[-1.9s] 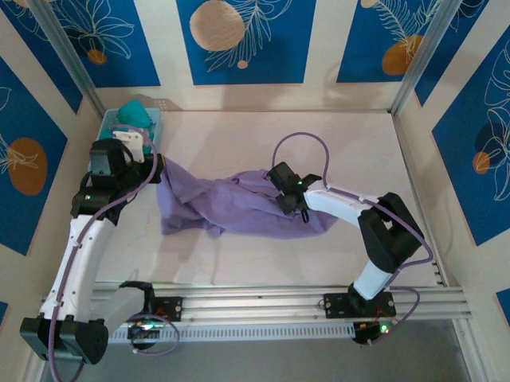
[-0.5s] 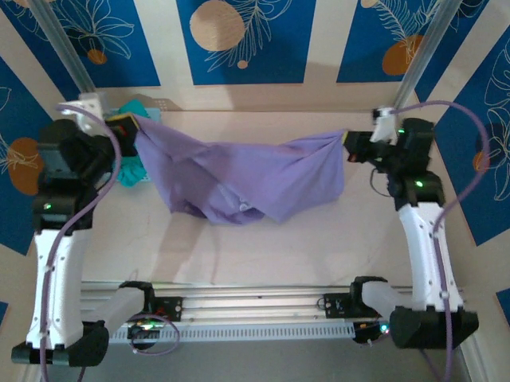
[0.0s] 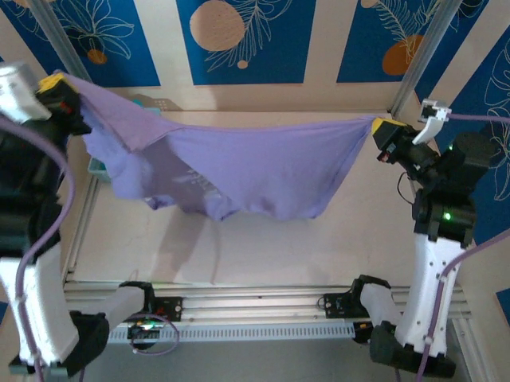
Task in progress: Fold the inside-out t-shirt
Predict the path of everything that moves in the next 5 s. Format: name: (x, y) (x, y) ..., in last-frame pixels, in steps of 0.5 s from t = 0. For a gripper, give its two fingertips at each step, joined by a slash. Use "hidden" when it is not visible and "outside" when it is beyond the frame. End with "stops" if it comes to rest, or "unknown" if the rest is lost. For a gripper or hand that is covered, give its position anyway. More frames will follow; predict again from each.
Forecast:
purple t-shirt: (223, 161) (253, 153) (244, 163) (235, 173) (257, 169) (245, 189) stops
robot's left gripper: (64, 74)/(64, 74) (126, 50)/(126, 50) (0, 54)/(0, 54) outside (163, 45)/(164, 45) (173, 95)/(188, 91) (248, 182)/(261, 188) (312, 226)/(316, 242) (318, 231)/(320, 237) (317, 234)/(317, 234) (316, 232)/(316, 232)
robot's right gripper: (378, 119)/(378, 119) (362, 92)/(362, 92) (417, 97)/(417, 97) (436, 73)/(436, 73) (357, 70)/(357, 70) (330, 115)/(340, 116) (327, 202)/(338, 207) (344, 215)/(354, 223) (337, 227)/(342, 232) (341, 206)/(342, 207) (338, 206)/(346, 211)

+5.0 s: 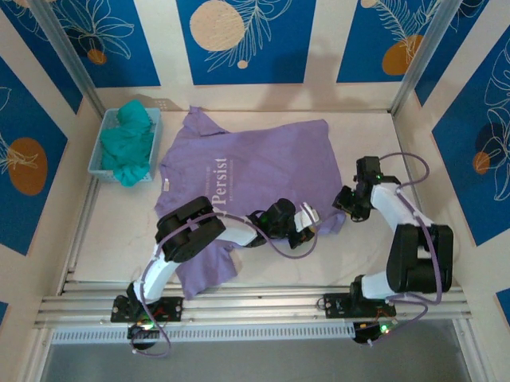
purple t-shirt: (245, 189) (245, 189) (245, 189) (245, 189) (245, 189) (245, 189) (244, 189) (243, 189) (243, 188) (243, 184) (246, 172)
robot's left gripper: (316, 232)/(316, 232) (316, 231)/(316, 231) (316, 231)/(316, 231) (316, 231)/(316, 231) (317, 232)/(317, 232) (313, 228)/(318, 239) (237, 221)/(249, 226) (170, 269)/(186, 266) (177, 281)/(185, 279) (187, 264)/(187, 264) (182, 191)/(182, 191)
robot's right gripper: (338, 206)/(346, 211) (336, 232)/(342, 238) (333, 228)/(340, 235) (333, 228)/(335, 231) (348, 215)/(348, 215) (351, 216)/(351, 216) (336, 210)/(336, 210) (328, 204)/(328, 204) (326, 202)/(326, 202) (331, 202)/(331, 202) (350, 170)/(350, 170)

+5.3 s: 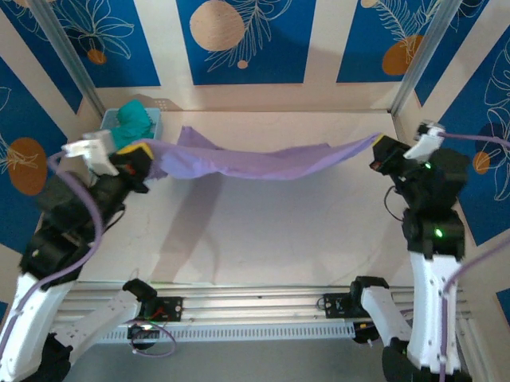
purple t-shirt: (251, 158) (255, 179) (252, 144) (255, 145) (261, 170) (267, 194) (260, 183) (252, 171) stops
robot's left gripper: (146, 143)/(146, 143) (120, 82)/(120, 82) (152, 57)/(152, 57) (121, 62)/(121, 62) (61, 70)/(61, 70) (177, 60)/(177, 60) (198, 115)/(210, 112) (184, 119)/(200, 112) (177, 216)/(195, 209) (171, 233)/(190, 226) (168, 242)/(186, 235)
robot's right gripper: (381, 136)/(381, 136) (418, 113)/(418, 113) (383, 77)/(383, 77) (413, 72)/(413, 72) (451, 97)/(451, 97) (386, 73)/(386, 73) (326, 109)/(336, 110) (336, 137)/(352, 141) (337, 204)/(350, 210) (339, 213)/(349, 219) (342, 212)/(342, 212)

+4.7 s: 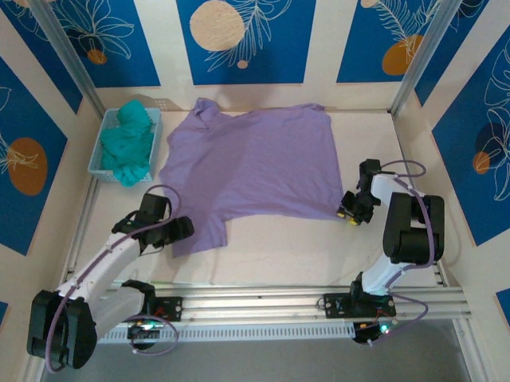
purple t-shirt: (250, 168) (250, 168) (252, 169) (254, 171) (256, 174) (253, 181) (255, 180) (256, 178) (255, 175) (255, 174) (263, 177)
robot's left gripper: (171, 236)/(189, 229) (169, 246)/(184, 241) (172, 255)/(181, 252) (175, 252)/(175, 252) (173, 242)/(173, 242) (162, 233)/(162, 233) (173, 209)/(173, 209) (173, 188)/(173, 188) (176, 168)/(179, 167) (177, 185)/(190, 178) (186, 208)/(198, 202)
robot's right gripper: (341, 215)/(348, 220) (344, 209)/(344, 209) (344, 206)/(344, 206) (347, 206)/(347, 206) (359, 209)/(359, 209) (364, 210)/(364, 210) (357, 209)/(357, 209) (354, 199)/(354, 199) (349, 180)/(351, 182) (323, 176)/(331, 179) (330, 200)/(338, 204)

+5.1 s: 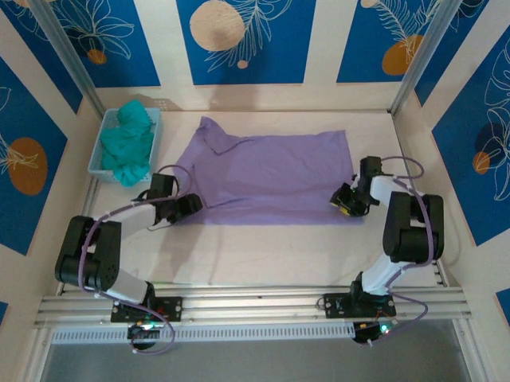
purple t-shirt: (265, 178) (269, 184) (269, 184) (269, 184) (269, 184) (269, 185) (269, 185) (266, 195) (263, 208) stops
robot's left gripper: (187, 212)/(199, 206) (183, 210)/(197, 204) (181, 220)/(191, 214) (181, 220)/(191, 214) (180, 221)/(191, 214) (173, 219)/(186, 212) (198, 200)/(211, 194) (196, 229)/(208, 222) (184, 172)/(197, 165) (189, 152)/(201, 148) (197, 153)/(201, 152)
robot's right gripper: (334, 203)/(341, 208) (300, 196)/(310, 196) (223, 212)/(230, 203) (214, 208)/(217, 204) (240, 176)/(242, 175) (272, 180)/(282, 179) (329, 201)/(346, 212) (344, 216)/(352, 233) (335, 173)/(349, 185) (343, 154)/(355, 166) (341, 153)/(353, 165)

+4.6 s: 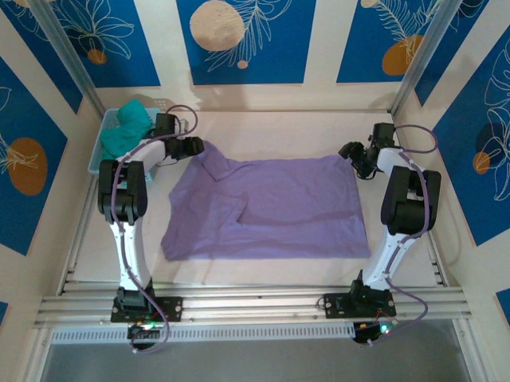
purple t-shirt: (263, 208) (263, 208) (263, 208) (263, 208) (263, 209) (264, 213) (265, 219) (265, 221) stops
robot's left gripper: (191, 152)/(202, 148) (198, 152)/(200, 151) (199, 152)/(199, 152) (201, 150)/(201, 150) (196, 149)/(196, 149) (193, 166)/(193, 166) (187, 182)/(187, 182) (181, 192)/(181, 192) (182, 203)/(182, 203) stops
robot's right gripper: (342, 155)/(354, 166) (342, 153)/(353, 165) (344, 149)/(354, 158) (344, 154)/(348, 157) (349, 153)/(349, 153) (357, 159)/(357, 159) (356, 179)/(356, 179) (361, 195)/(361, 195) (337, 200)/(354, 205) (240, 221)/(258, 204) (198, 228)/(216, 206)

